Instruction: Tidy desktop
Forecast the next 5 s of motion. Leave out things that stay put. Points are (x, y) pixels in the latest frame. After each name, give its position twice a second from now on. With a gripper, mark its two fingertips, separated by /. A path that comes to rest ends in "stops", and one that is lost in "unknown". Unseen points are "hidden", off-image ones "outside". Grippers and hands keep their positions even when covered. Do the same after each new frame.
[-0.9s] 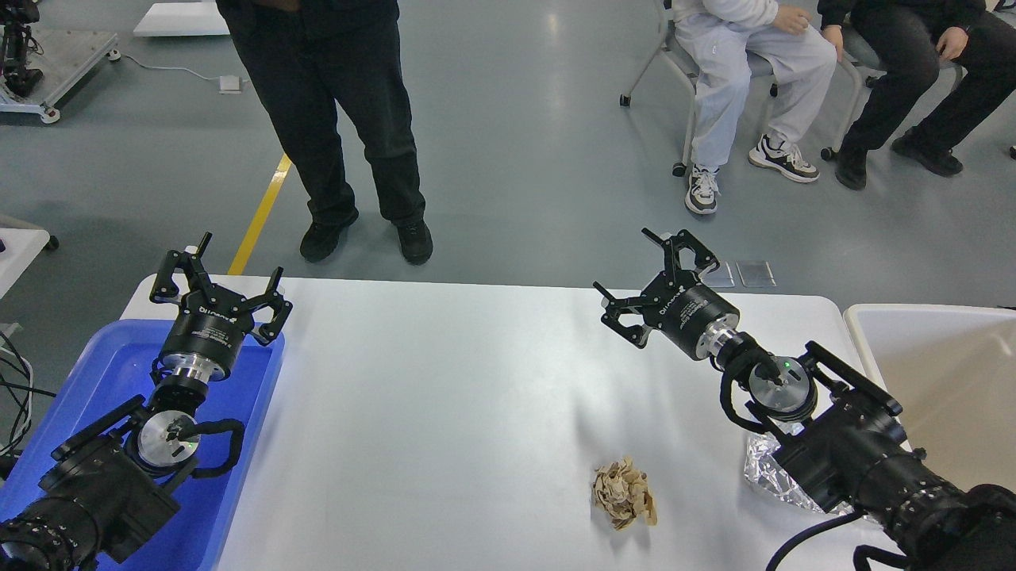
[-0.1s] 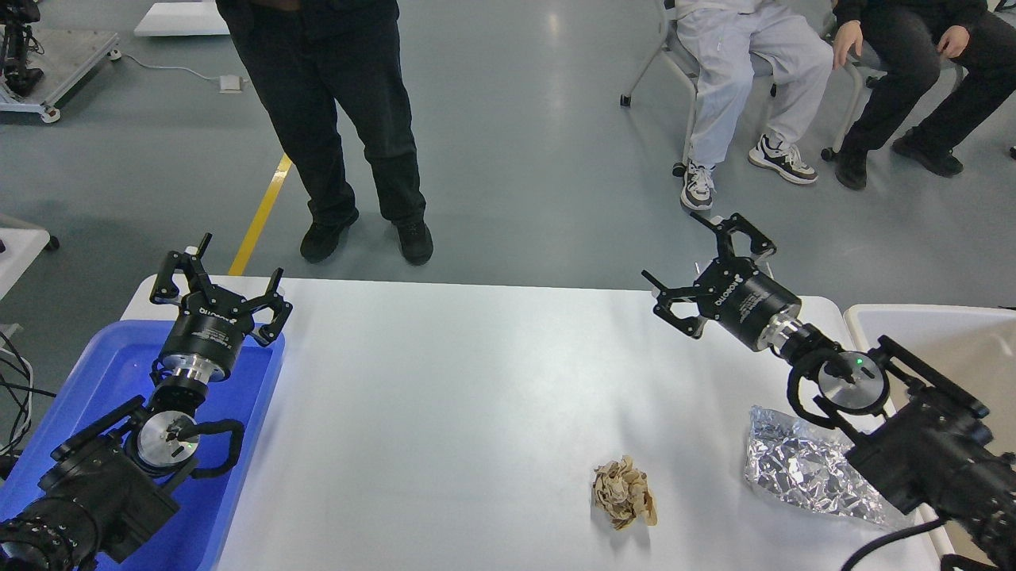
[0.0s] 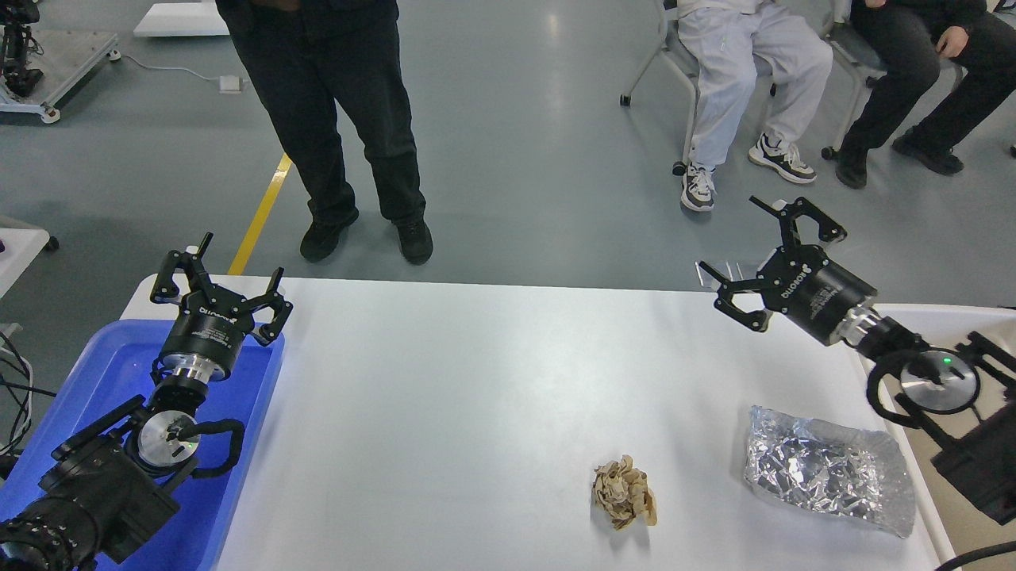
crinkled silver foil bag: (827, 469) (827, 469) (827, 469) (827, 469) (827, 469) (827, 469) (827, 469) (826, 470) (820, 473) (814, 457) (858, 399)
robot's right gripper: (752, 198)/(703, 254) (901, 230)/(856, 297) (965, 286)/(953, 354) (913, 349)/(946, 393) (884, 418)/(937, 432) (857, 439)/(909, 448) (847, 458)/(899, 463) (845, 454)/(878, 456) (867, 454)/(867, 454) (863, 451)/(863, 451) (902, 391)/(902, 391)

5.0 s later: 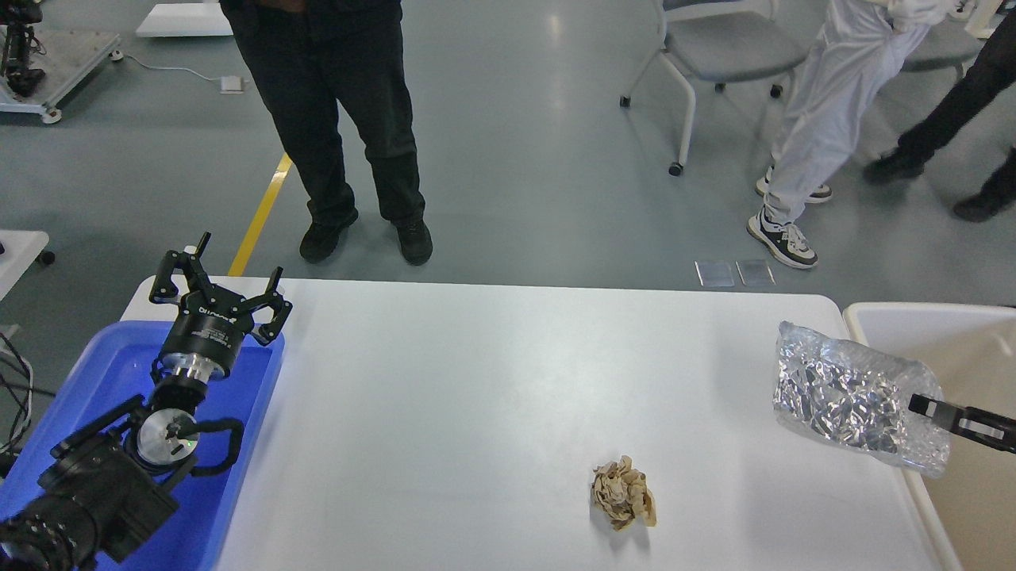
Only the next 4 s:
crinkled silver foil bag: (859, 398) (942, 339) (998, 250) (1013, 247) (1008, 360) hidden hidden hidden hidden
robot's right gripper: (903, 390)/(903, 390) (1006, 340)/(1006, 340) outside outside outside outside outside (1011, 284)/(961, 336) (846, 163)/(782, 204)

